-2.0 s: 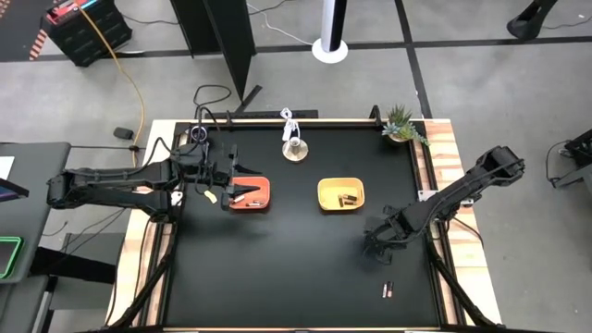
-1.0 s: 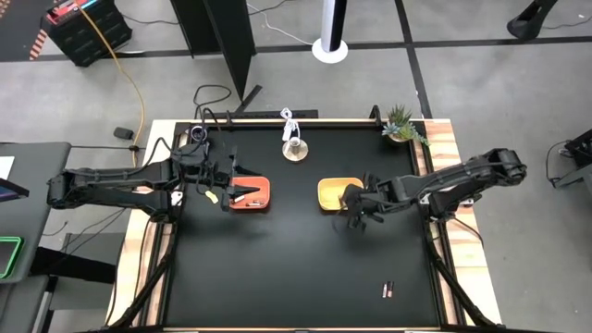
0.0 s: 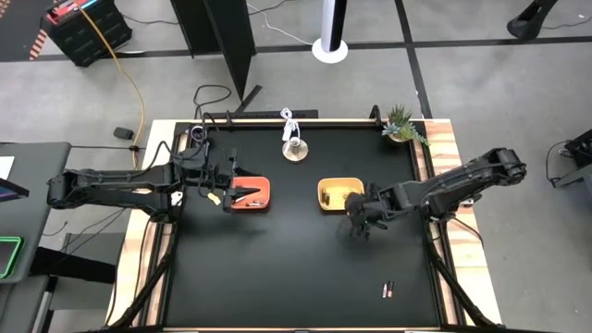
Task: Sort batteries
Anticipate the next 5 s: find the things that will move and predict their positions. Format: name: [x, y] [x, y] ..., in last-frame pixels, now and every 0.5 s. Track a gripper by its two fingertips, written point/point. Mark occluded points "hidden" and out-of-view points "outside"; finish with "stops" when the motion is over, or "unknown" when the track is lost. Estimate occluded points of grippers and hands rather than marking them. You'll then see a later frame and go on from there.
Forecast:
left gripper: [262, 175]/[260, 190] [269, 180]/[267, 196] [278, 188]/[275, 204] [281, 191]/[278, 207] [281, 191]/[278, 207] [281, 191]/[278, 207] [282, 191]/[278, 206] [284, 189]/[280, 205] [285, 187]/[283, 203] [272, 174]/[270, 190] [259, 177]/[258, 193]
right gripper: [346, 209]/[349, 219] [368, 252]/[375, 261] [379, 272]/[386, 280] [384, 286]/[393, 290] [386, 290]/[395, 292] [387, 290]/[394, 292] [381, 285]/[387, 287] [364, 273]/[369, 275] [347, 260]/[351, 264] [317, 245]/[322, 248] [321, 204]/[324, 210]

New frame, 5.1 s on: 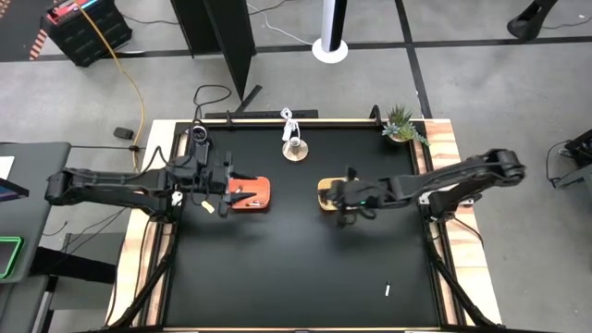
left gripper: [257, 179]/[256, 194] [257, 179]/[256, 194] [257, 178]/[257, 192] [257, 176]/[257, 191] [257, 171]/[257, 186] [257, 175]/[257, 190] [257, 180]/[256, 195] [258, 180]/[256, 195] [258, 180]/[256, 196] [262, 191]/[258, 207] [271, 207]/[268, 223]
right gripper: [324, 195]/[326, 201] [341, 191]/[343, 201] [356, 215]/[360, 225] [370, 240]/[376, 248] [388, 269]/[397, 277] [385, 285]/[394, 290] [380, 289]/[389, 293] [372, 291]/[379, 294] [364, 292]/[369, 296] [342, 276]/[347, 279] [323, 258]/[326, 262]

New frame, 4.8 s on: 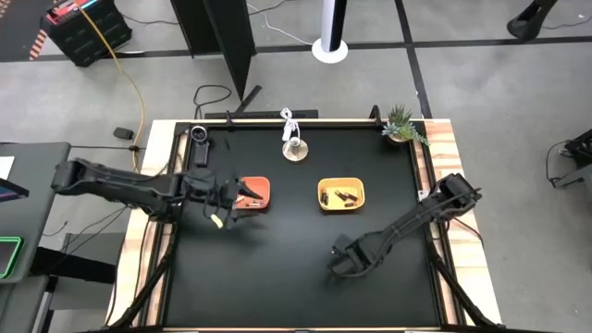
silver battery: hidden hidden hidden [278, 204] [271, 197] [258, 190] [254, 193] [262, 195] stops
left gripper: [264, 198]/[259, 214] [280, 216]/[277, 231] [274, 206]/[272, 222] [260, 194]/[257, 211] [249, 186]/[247, 202] [243, 182]/[242, 198] [237, 180]/[237, 195] [230, 177]/[231, 188] [223, 178]/[222, 181] [220, 183]/[220, 185] [217, 187]/[217, 190]
right gripper: [329, 265]/[333, 269] [313, 250]/[316, 253] [305, 242]/[309, 246] [286, 215]/[288, 220] [270, 195]/[272, 199] [257, 188]/[258, 193] [256, 186]/[257, 194] [282, 181]/[282, 193] [327, 191]/[330, 202] [344, 191]/[346, 198] [361, 191]/[362, 195]

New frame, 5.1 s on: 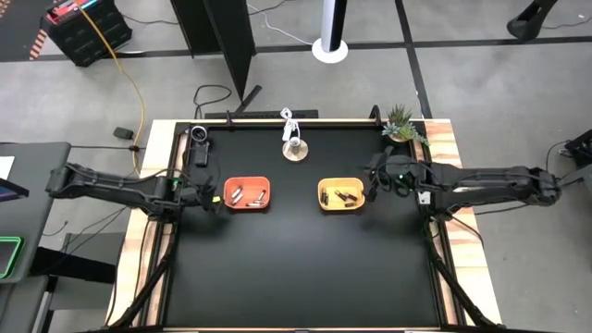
black and copper battery: [327, 199] [327, 199] [327, 199] [319, 200] [309, 202] [304, 203] [299, 205] [294, 206] stops
black and copper battery: [341, 196] [341, 196] [341, 196] [334, 197] [324, 197] [318, 199] [313, 201] [307, 203] stops
silver battery: [262, 195] [262, 195] [264, 196] [267, 196] [269, 196] [271, 196] stops
yellow tray: [341, 194] [341, 194] [341, 194] [333, 195] [323, 195] [318, 197] [312, 198] [307, 200] stops
red tray: [247, 192] [247, 192] [249, 193] [252, 193] [255, 193] stops
left gripper: [216, 188]/[216, 191] [222, 193]/[222, 196] [228, 195]/[228, 198] [231, 196]/[231, 198] [233, 196]/[233, 199] [234, 197]/[234, 200] stops
right gripper: [364, 191]/[365, 194] [365, 196]/[366, 199] [359, 201]/[360, 204] [351, 202]/[351, 205] [341, 201]/[342, 203] [336, 204]/[337, 207] [331, 207]/[332, 210] [327, 210]/[327, 213] [312, 198]/[312, 201] [305, 220]/[306, 222] [299, 219]/[301, 222]

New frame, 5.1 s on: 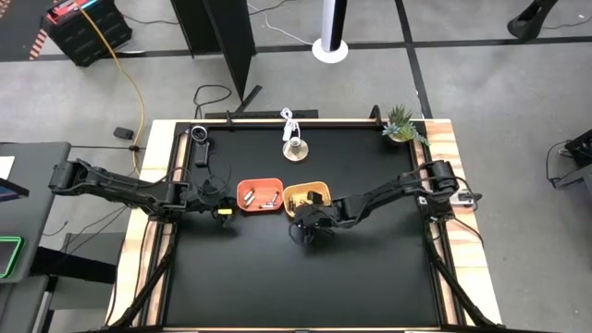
black and copper battery: [306, 203] hidden hidden hidden hidden hidden [314, 194] stops
right gripper: [298, 218]/[300, 221] [297, 210]/[299, 213] [297, 210]/[299, 213] [296, 212]/[298, 215] [300, 214]/[302, 217] [316, 203]/[317, 206] [331, 191]/[332, 194] [343, 185]/[343, 188] [352, 183]/[352, 186] [361, 181]/[361, 183] [368, 178]/[368, 181]

